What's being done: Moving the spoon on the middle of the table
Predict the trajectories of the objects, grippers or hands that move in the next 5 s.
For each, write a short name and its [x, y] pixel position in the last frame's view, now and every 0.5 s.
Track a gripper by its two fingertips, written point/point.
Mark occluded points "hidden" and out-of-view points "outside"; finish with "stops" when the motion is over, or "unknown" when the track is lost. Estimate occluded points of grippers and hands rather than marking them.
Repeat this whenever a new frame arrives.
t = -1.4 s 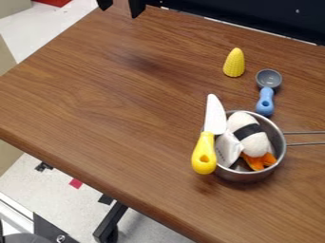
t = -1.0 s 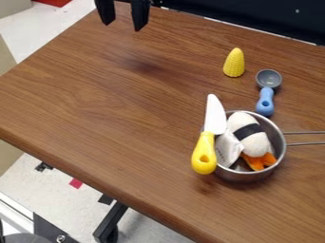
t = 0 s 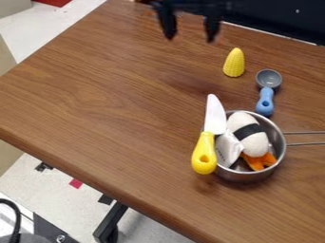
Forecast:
blue-handled gray spoon: [267, 92] [267, 92] [267, 92] [266, 92] [265, 92] [253, 65] [241, 38] [174, 30] [122, 45] [123, 69] [136, 81]
black robot gripper: [170, 39]/[210, 42] [209, 59]/[251, 64] [235, 75]/[275, 81] [243, 87]/[275, 92] [251, 99]/[274, 102] [241, 73]/[262, 76] [231, 46]/[250, 49] [164, 36]/[181, 40] [113, 51]/[127, 57] [113, 76]/[127, 81] [124, 80]/[141, 85]

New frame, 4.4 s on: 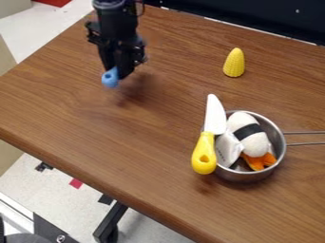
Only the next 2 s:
blue-handled gray spoon: [119, 65] [135, 80] [140, 82] [144, 84] [147, 85]
black robot gripper: [109, 73]/[124, 78] [124, 82]/[140, 87] [124, 70]/[147, 76] [125, 58]/[155, 64] [125, 51]/[159, 57]

